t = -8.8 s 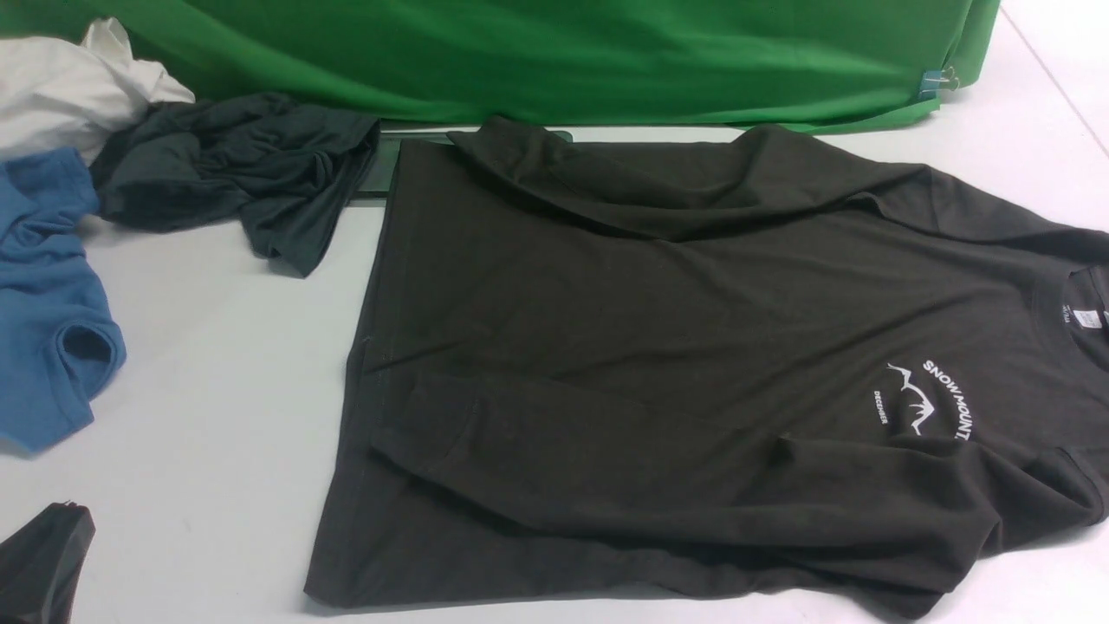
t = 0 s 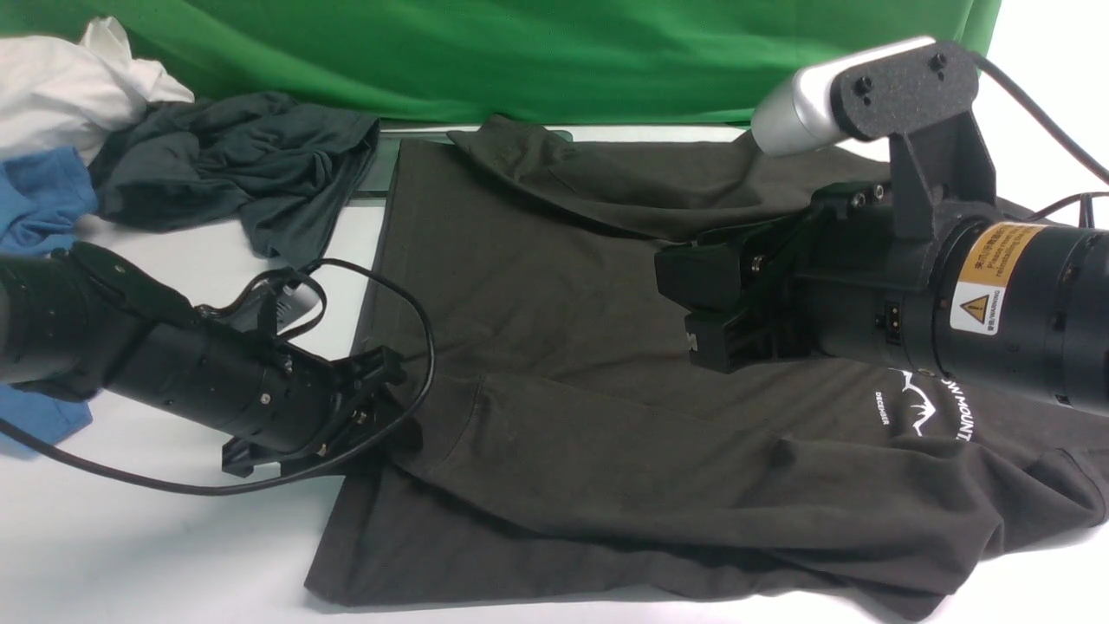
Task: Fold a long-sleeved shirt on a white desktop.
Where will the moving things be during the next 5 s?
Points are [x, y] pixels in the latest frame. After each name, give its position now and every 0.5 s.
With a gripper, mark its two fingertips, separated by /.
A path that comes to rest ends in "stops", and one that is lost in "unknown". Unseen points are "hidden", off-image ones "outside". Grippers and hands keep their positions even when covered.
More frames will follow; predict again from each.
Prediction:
robot's left gripper: [380, 461]/[417, 441] [392, 455]/[412, 444] [391, 439]/[429, 417] [380, 439]/[405, 428] [385, 429]/[392, 426] [387, 430]/[393, 428] [397, 425]/[404, 423] [405, 419]/[411, 417] [408, 403]/[414, 401] [428, 359]/[433, 358] [458, 228]/[463, 227]
robot's right gripper: [663, 269]/[697, 255] [663, 269]/[697, 255] [659, 296]/[693, 281] [659, 302]/[692, 288] [639, 225]/[669, 216] [653, 222]/[655, 222] [651, 221]/[656, 220] [648, 216]/[656, 214] [646, 211]/[657, 207] [716, 228]/[718, 227] [713, 190]/[715, 189]

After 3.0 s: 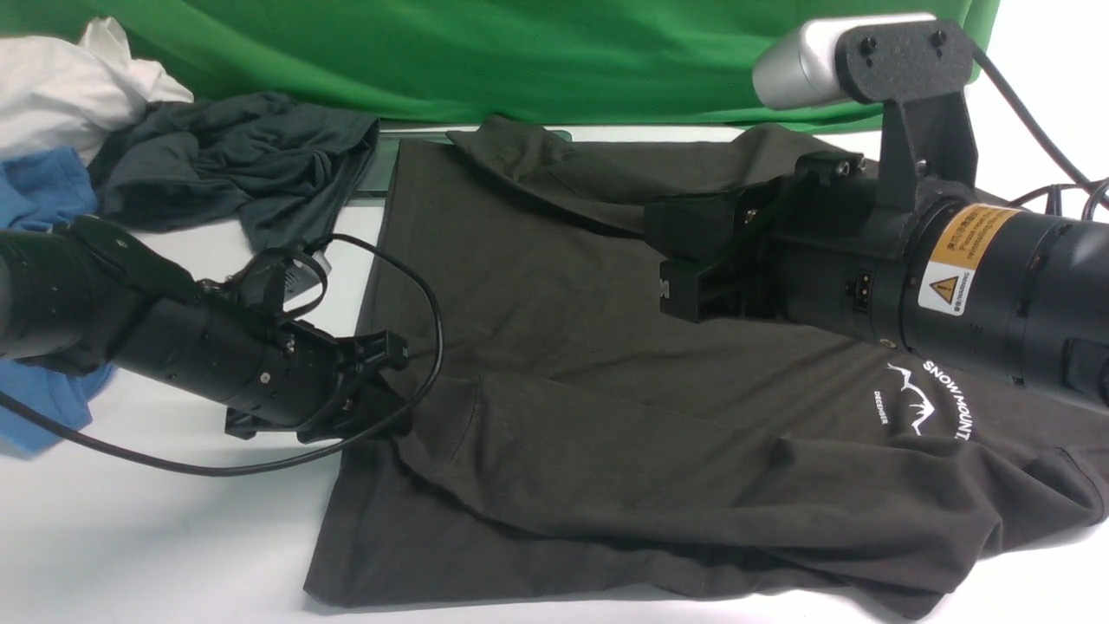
robot's left gripper: [397, 425]/[404, 423] [405, 419]/[411, 417] [408, 403]/[414, 401] [428, 359]/[433, 358] [458, 228]/[463, 227] [409, 249]/[414, 251] [353, 315]/[380, 315] [385, 226]/[446, 201] [390, 142]/[441, 108] [453, 158]/[501, 123] [471, 166]/[506, 122]
robot's right gripper: [651, 221]/[656, 220] [648, 216]/[656, 214] [646, 211]/[657, 207] [716, 228]/[718, 227] [713, 190]/[715, 189] [712, 190]/[718, 188] [709, 192]/[720, 186] [705, 199]/[726, 189] [703, 198]/[727, 186] [697, 172]/[726, 160] [694, 171]/[728, 157]

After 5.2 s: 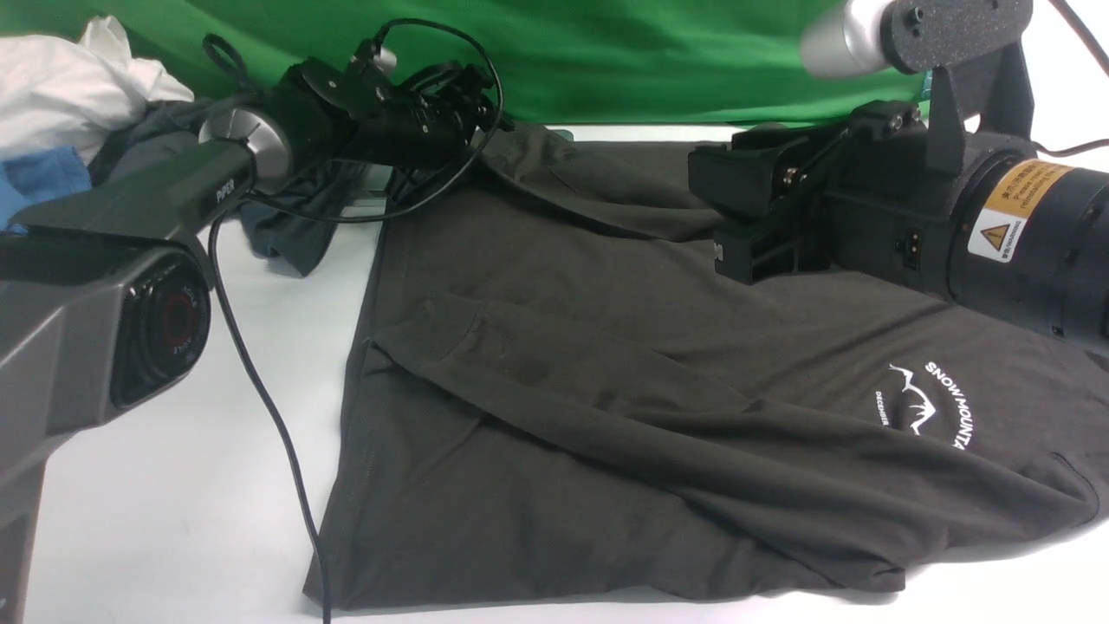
robot's left gripper: [475, 168]/[508, 124] [490, 147]/[496, 140] [479, 138]/[482, 136] [447, 192]/[450, 191] [526, 214]/[529, 214] [481, 348]/[488, 349] [475, 362]/[545, 368] [356, 209]/[461, 230] [272, 568]/[352, 562] [265, 589]/[319, 564] [307, 594]/[355, 571]
robot's right gripper: [694, 170]/[728, 157] [694, 170]/[728, 157] [699, 162]/[733, 148] [758, 94]/[795, 78] [830, 149]/[868, 130] [854, 179]/[891, 159] [854, 182]/[891, 161] [830, 307]/[902, 250] [787, 321]/[858, 265] [778, 311]/[849, 256] [777, 310]/[850, 257]

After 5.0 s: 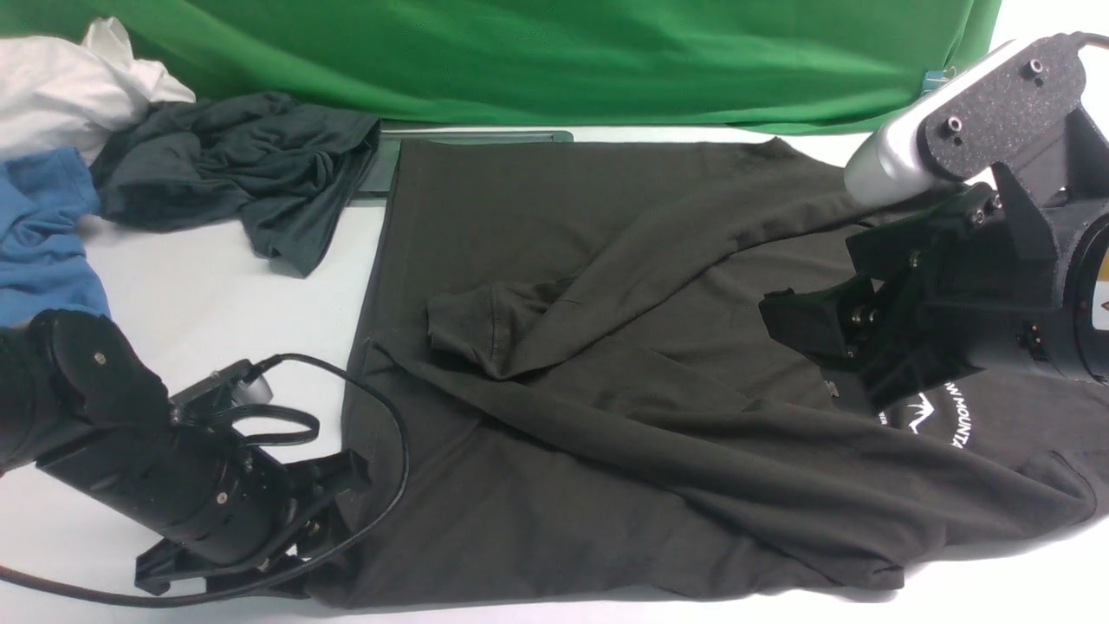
black long-sleeved shirt: [697, 371] [697, 373] [671, 399] [669, 404] [669, 416] [669, 428] [674, 407] [697, 360] [716, 311] stops
robot's left gripper: [307, 594]/[355, 571] [335, 589]/[339, 587] [237, 560]/[242, 559] [224, 561]/[229, 559] [225, 557]/[230, 556] [215, 552]/[220, 551] [224, 560]/[229, 559] [291, 259]/[296, 258] [385, 138]/[389, 137] [362, 185]/[372, 183] [335, 179]/[387, 168]
robot's right gripper: [777, 310]/[850, 257] [847, 388]/[907, 317] [972, 585]/[984, 487] [898, 614]/[898, 519] [834, 618]/[835, 553] [920, 571]/[920, 559] [924, 586]/[926, 574] [846, 298]/[849, 289] [808, 202]/[811, 194] [777, 240]/[784, 231] [905, 194]/[952, 150]

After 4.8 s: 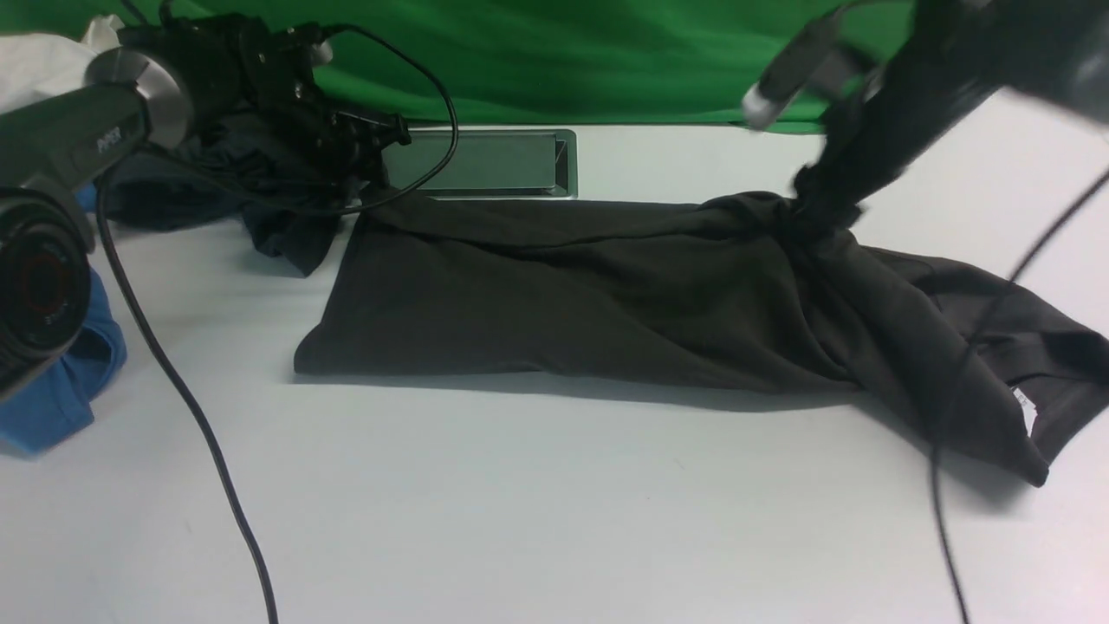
black long-sleeved shirt: [719, 309] [716, 307] [715, 304] [713, 298] [714, 287] [719, 279] [717, 285] [716, 290] [716, 291] [716, 291] [690, 302]
robot's left gripper: [347, 189]/[384, 179] [309, 125]/[369, 121] [311, 118]/[373, 114] [318, 115]/[380, 110] [318, 114]/[380, 109] [332, 145]/[392, 139] [286, 212]/[350, 208] [297, 392]/[361, 375] [264, 356]/[331, 334] [304, 383]/[358, 343] [329, 364]/[335, 360]
robot's right gripper: [798, 221]/[832, 179] [975, 286]/[1030, 264] [974, 451]/[982, 448] [1037, 268]/[1039, 266] [1038, 232]/[1040, 231] [1051, 233]/[1067, 223] [1034, 121]/[1093, 105] [866, 163]/[911, 143] [822, 173]/[864, 148] [827, 154]/[871, 127] [828, 159]/[873, 138]

